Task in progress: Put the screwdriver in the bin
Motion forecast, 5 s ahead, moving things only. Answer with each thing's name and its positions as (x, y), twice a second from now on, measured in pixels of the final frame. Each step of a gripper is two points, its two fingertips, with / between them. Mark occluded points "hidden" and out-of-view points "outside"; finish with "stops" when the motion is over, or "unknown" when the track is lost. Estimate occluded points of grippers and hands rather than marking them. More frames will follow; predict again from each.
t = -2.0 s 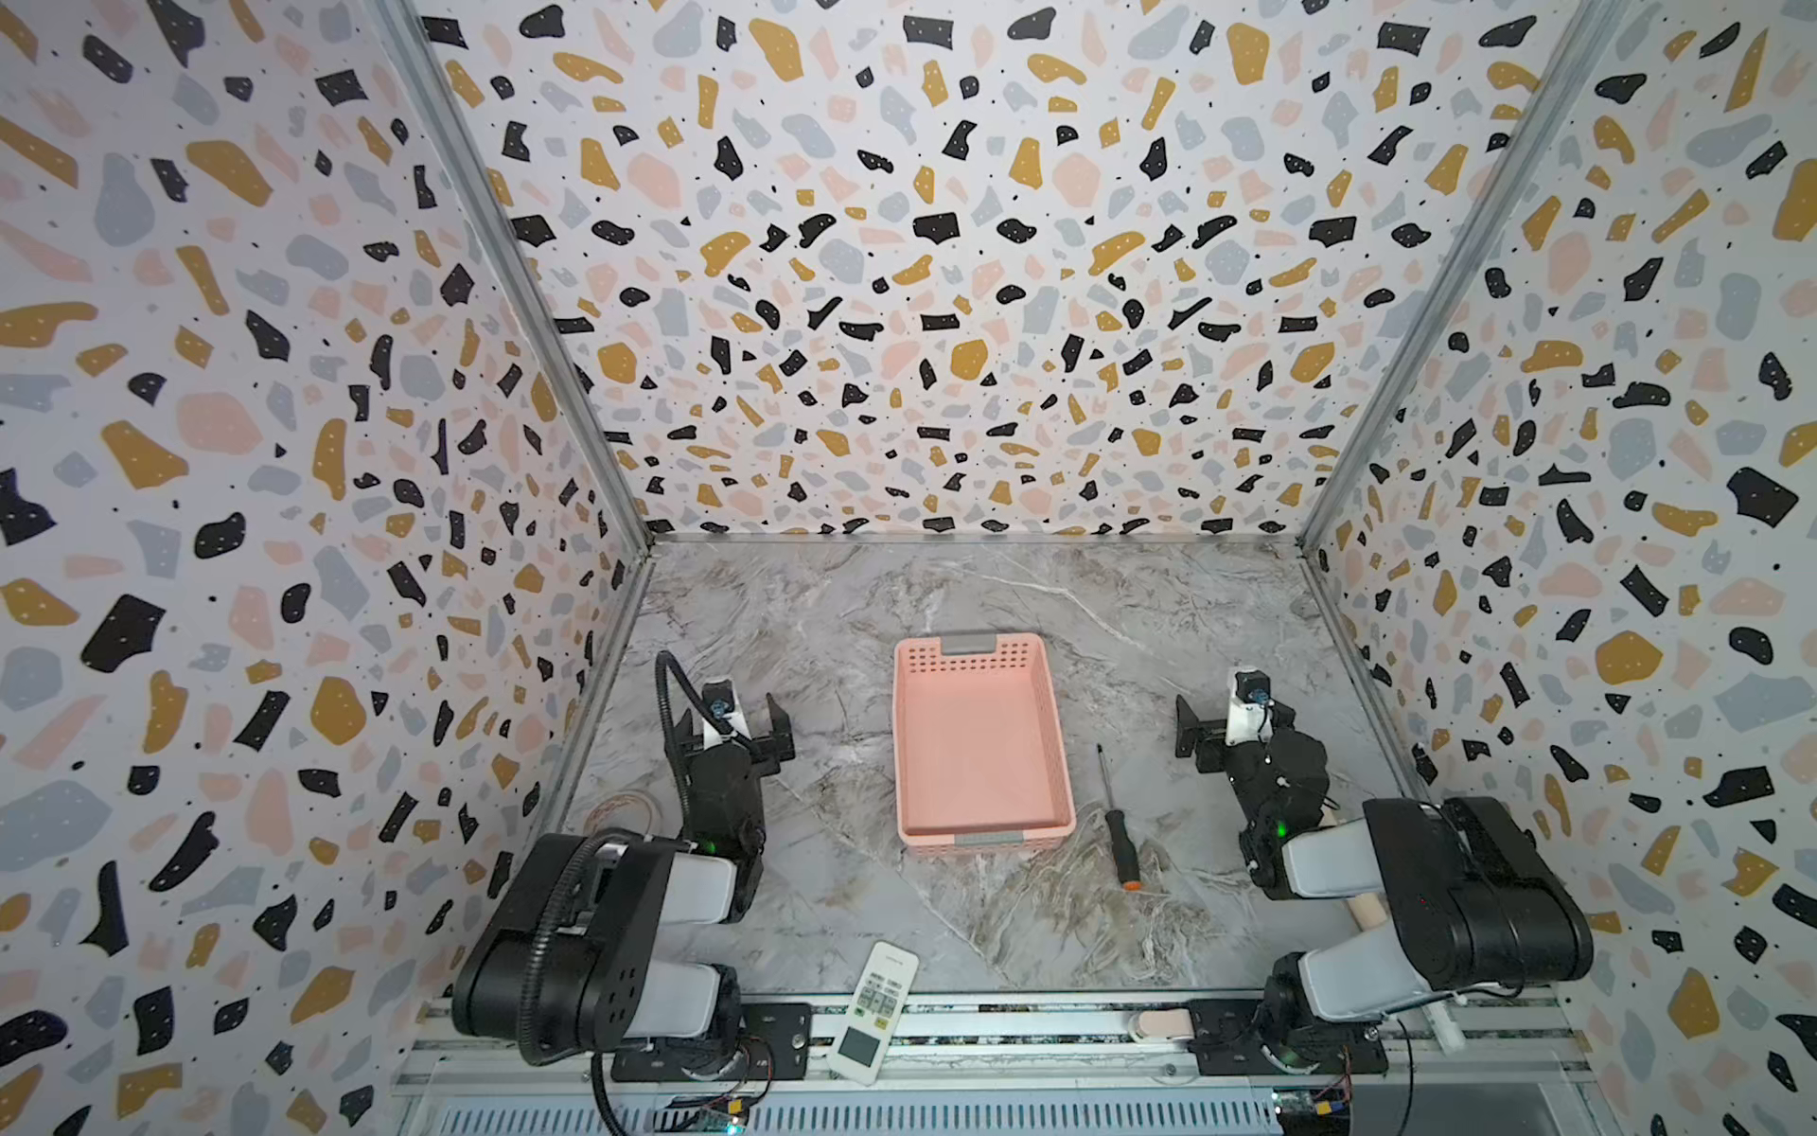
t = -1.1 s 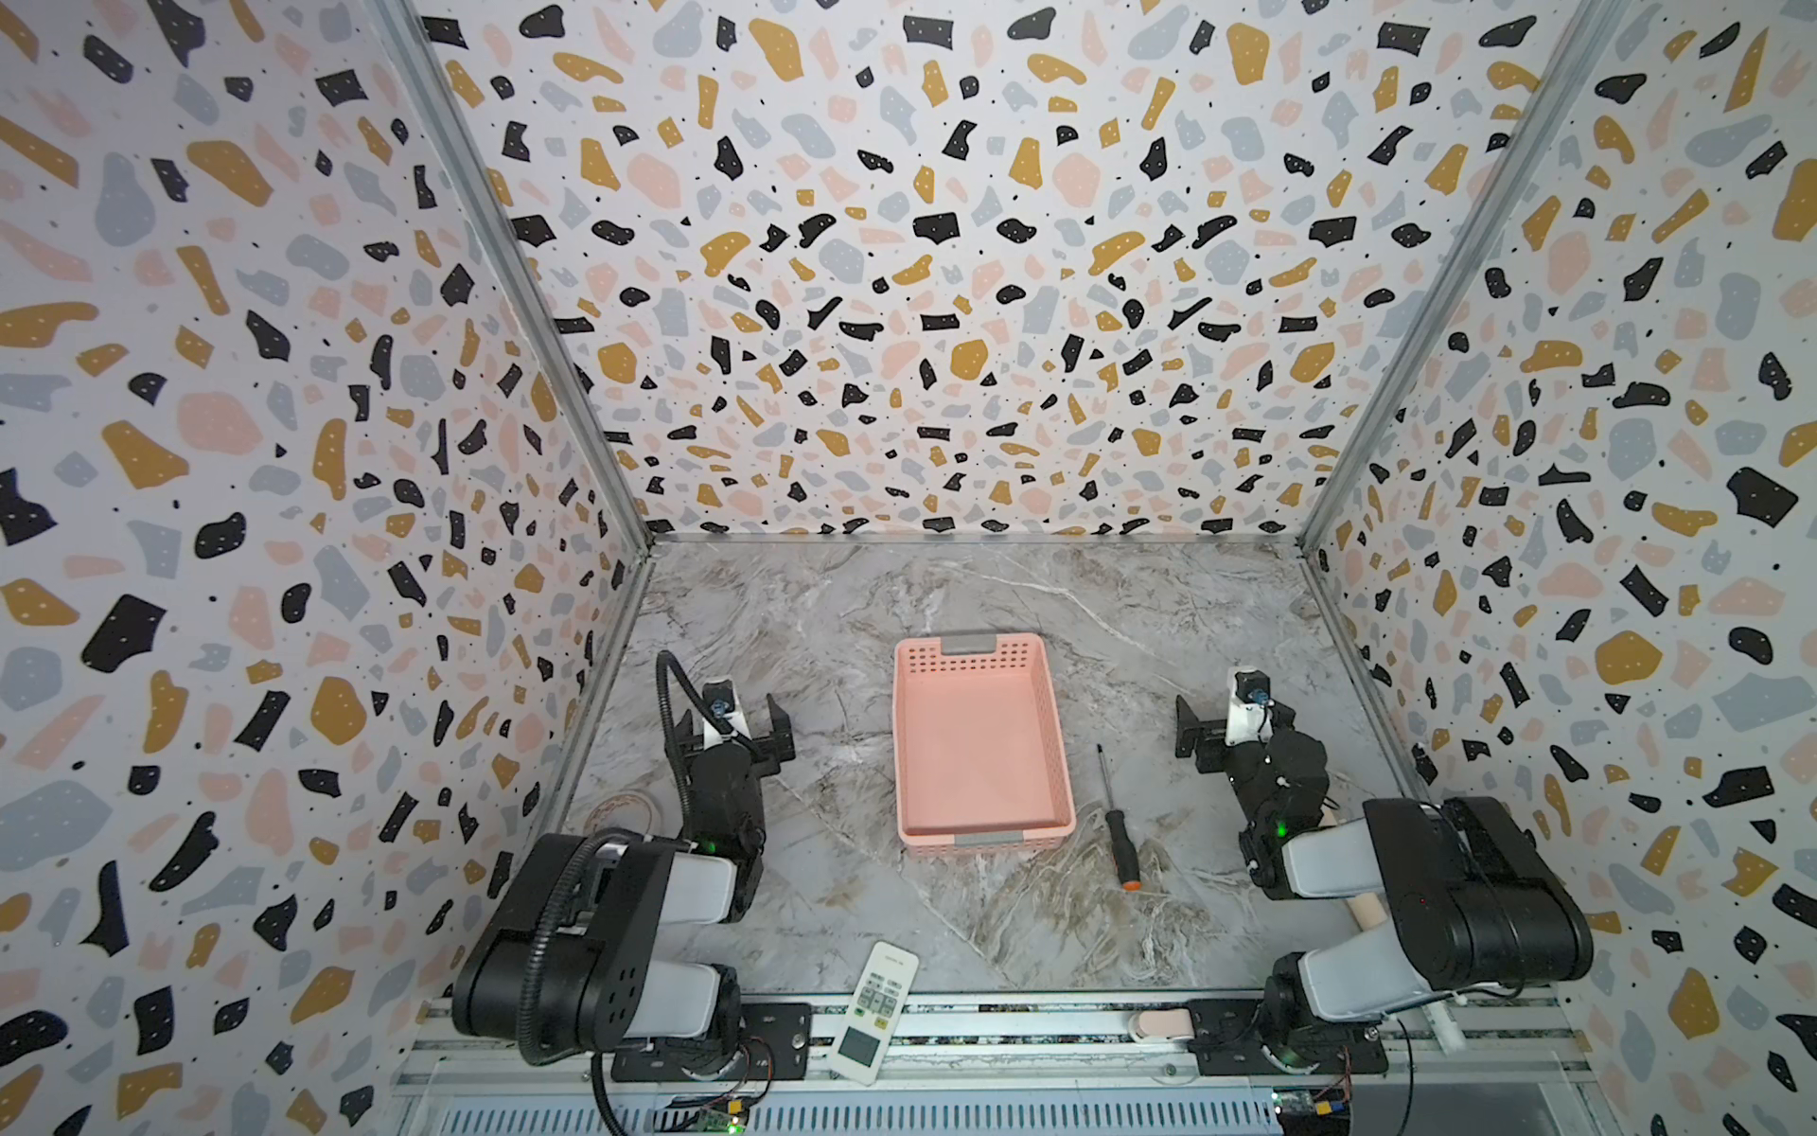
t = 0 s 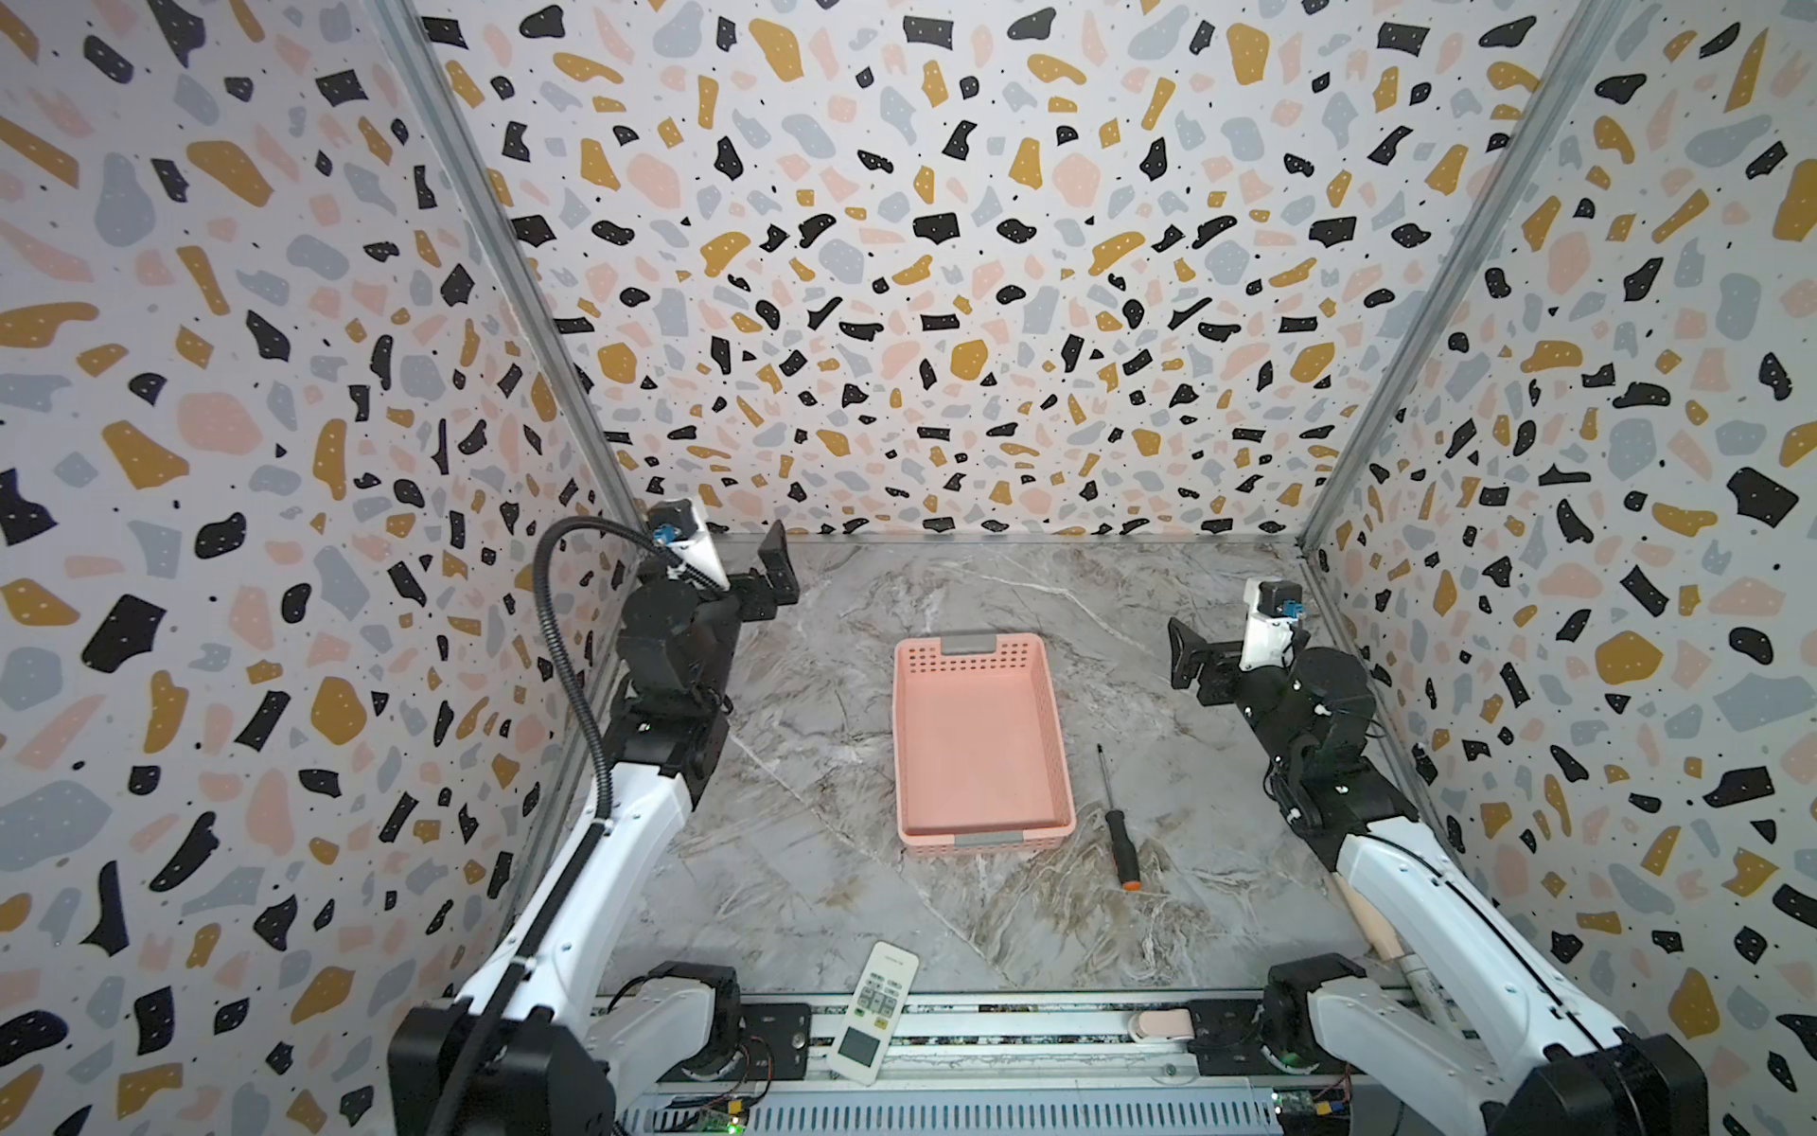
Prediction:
black and orange screwdriver: (1119, 824) (1119, 824) (1119, 824) (1119, 824) (1119, 824) (1120, 824) (1121, 824) (1121, 824) (1118, 805) (1113, 724) (1023, 695)
left gripper: (653, 540)/(778, 520) (715, 568)/(815, 562) (758, 577)/(837, 579) (815, 602)/(889, 608) (815, 602)/(886, 608) (813, 602)/(882, 608) (810, 602)/(878, 606) stops
right gripper: (1170, 616)/(1278, 625) (1150, 696)/(1238, 699) (1096, 764)/(1175, 761) (1107, 841)/(1175, 832) (1110, 860)/(1161, 851) (1114, 865)/(1151, 857) (1116, 866)/(1145, 858) (1116, 866)/(1144, 858) (1114, 848)/(1143, 840) (1107, 772)/(1139, 764) (1022, 740)/(1052, 731)

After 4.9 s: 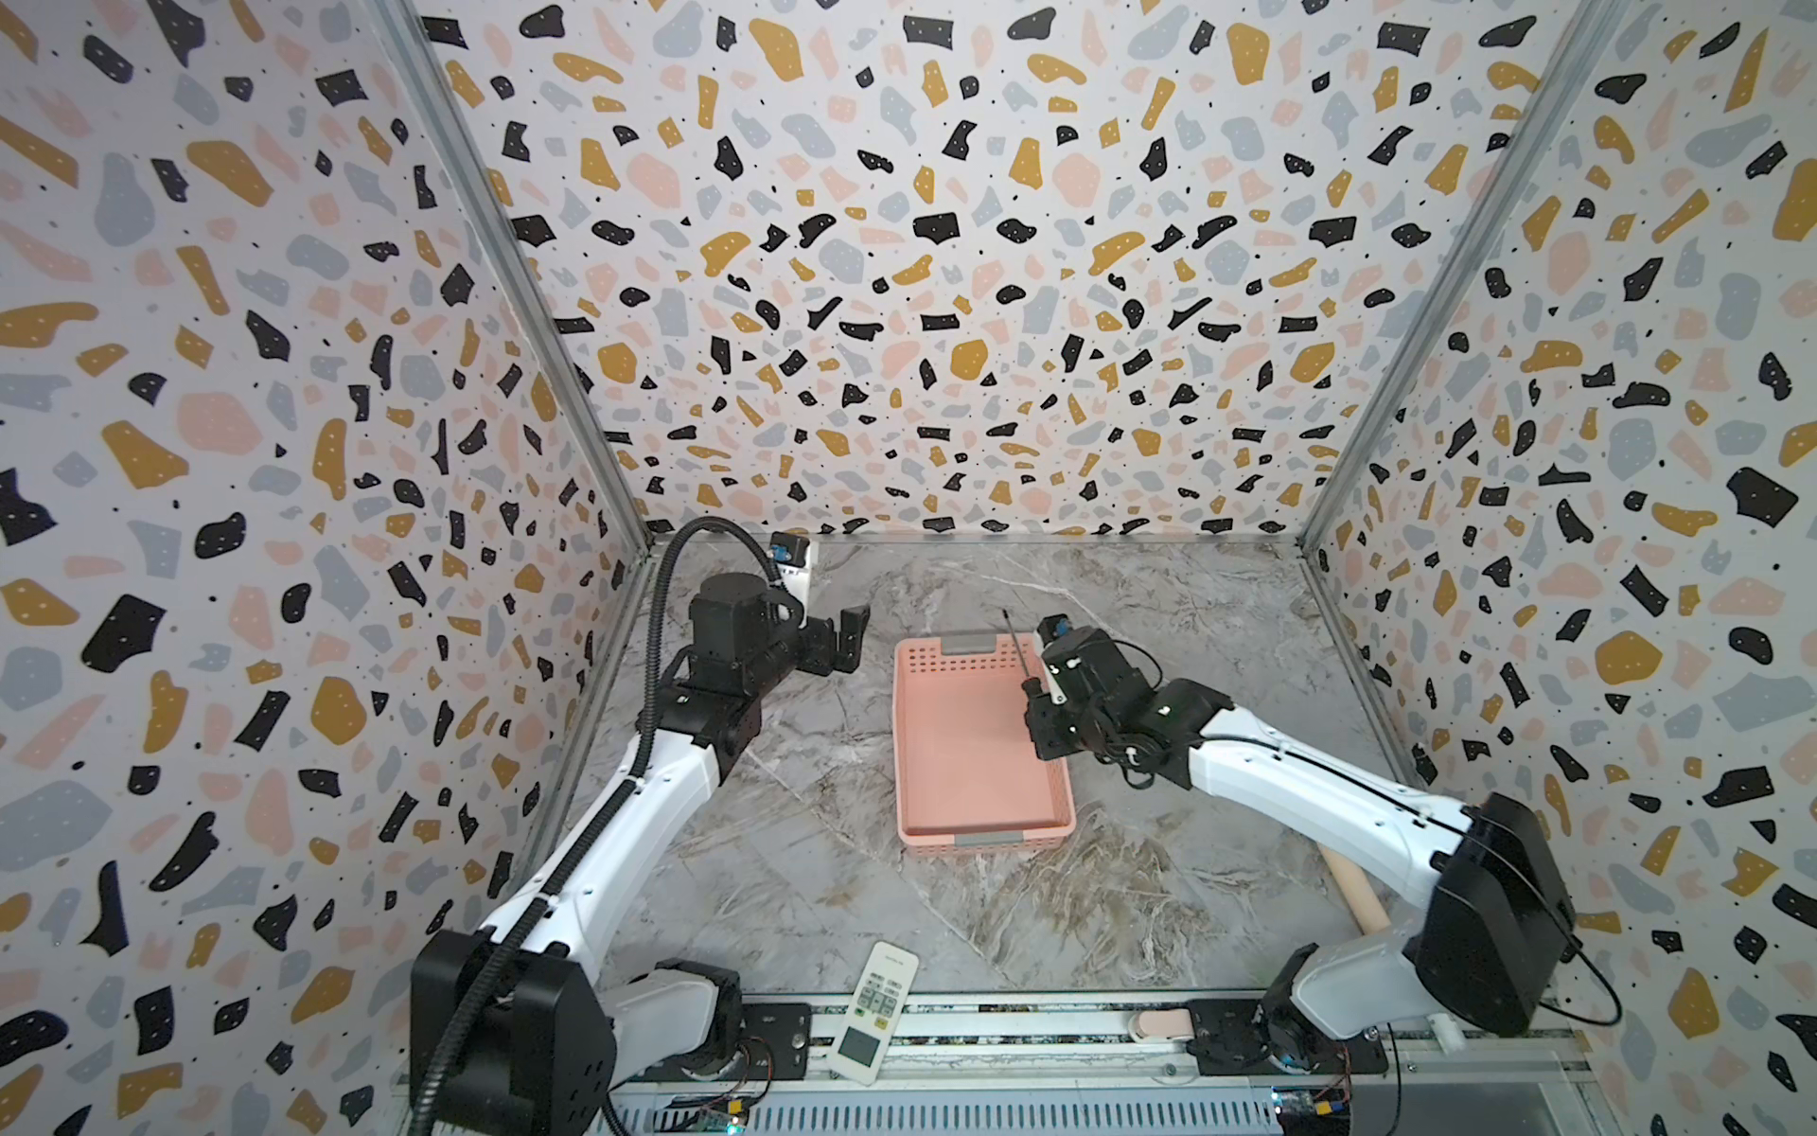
black and orange screwdriver: (1033, 690) (982, 713) (962, 719) (967, 736) (970, 747) stops
left gripper: (801, 602)/(869, 605) (792, 602)/(862, 603) (789, 602)/(860, 602) (789, 602)/(860, 602) (789, 602)/(860, 602) (789, 602)/(860, 602) (788, 600)/(860, 599) (785, 595)/(860, 593) (762, 596)/(847, 591) (710, 660)/(802, 648) (690, 694)/(778, 680)
right gripper: (1031, 736)/(1062, 727) (986, 758)/(1015, 747) (968, 764)/(996, 753) (970, 777)/(999, 765) (971, 785)/(1001, 772) (967, 779)/(1010, 761) (991, 737)/(1049, 720) (1055, 683)/(1129, 674) (1137, 667)/(1221, 665) (1158, 690)/(1245, 692) (1173, 706)/(1264, 704)

